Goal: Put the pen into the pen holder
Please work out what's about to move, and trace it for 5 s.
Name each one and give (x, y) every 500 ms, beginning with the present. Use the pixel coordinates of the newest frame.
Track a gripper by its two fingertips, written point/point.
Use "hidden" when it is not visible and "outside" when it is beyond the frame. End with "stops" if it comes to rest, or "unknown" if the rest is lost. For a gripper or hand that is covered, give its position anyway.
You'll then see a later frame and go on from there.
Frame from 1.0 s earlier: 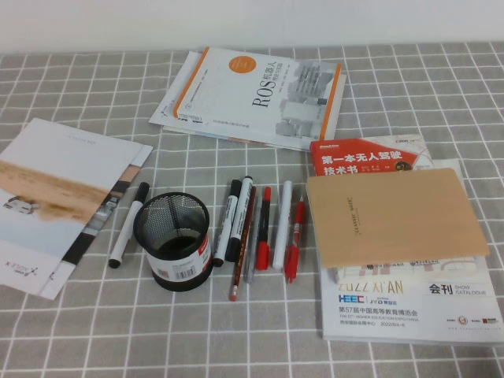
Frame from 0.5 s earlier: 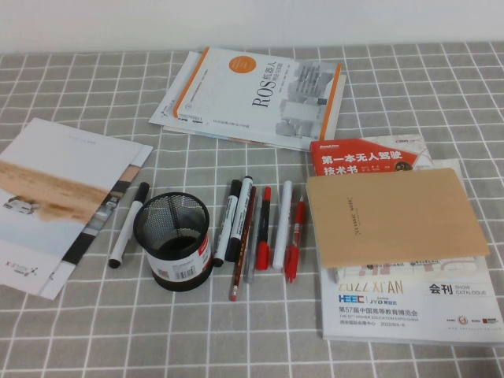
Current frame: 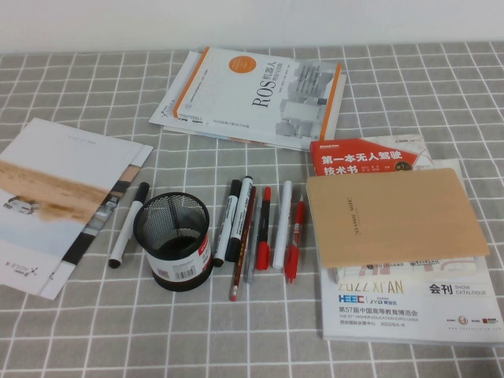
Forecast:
white paint marker: (283, 224) (283, 224) (283, 224) (283, 224) (283, 224) (283, 224) (283, 224) (282, 224) (280, 224) (277, 205) (272, 116)
robot's right gripper: outside outside outside outside (490, 131)/(490, 131) (416, 136)/(416, 136) (294, 172)/(294, 172) (267, 200)/(274, 198) (268, 224)/(287, 221) (278, 227)/(285, 226) (275, 100)/(285, 99)

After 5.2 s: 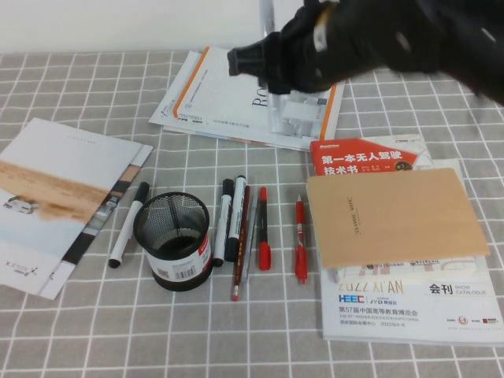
white paint marker: (271, 65) (243, 106) (215, 148) (187, 189) (167, 234) (158, 229) stops
robot's right gripper: (264, 73)/(274, 73) (220, 84)/(228, 82) (184, 160)/(191, 155) (177, 180)/(188, 171) (168, 130)/(170, 129) (231, 131)/(231, 131) (365, 187)/(365, 187) outside outside outside outside

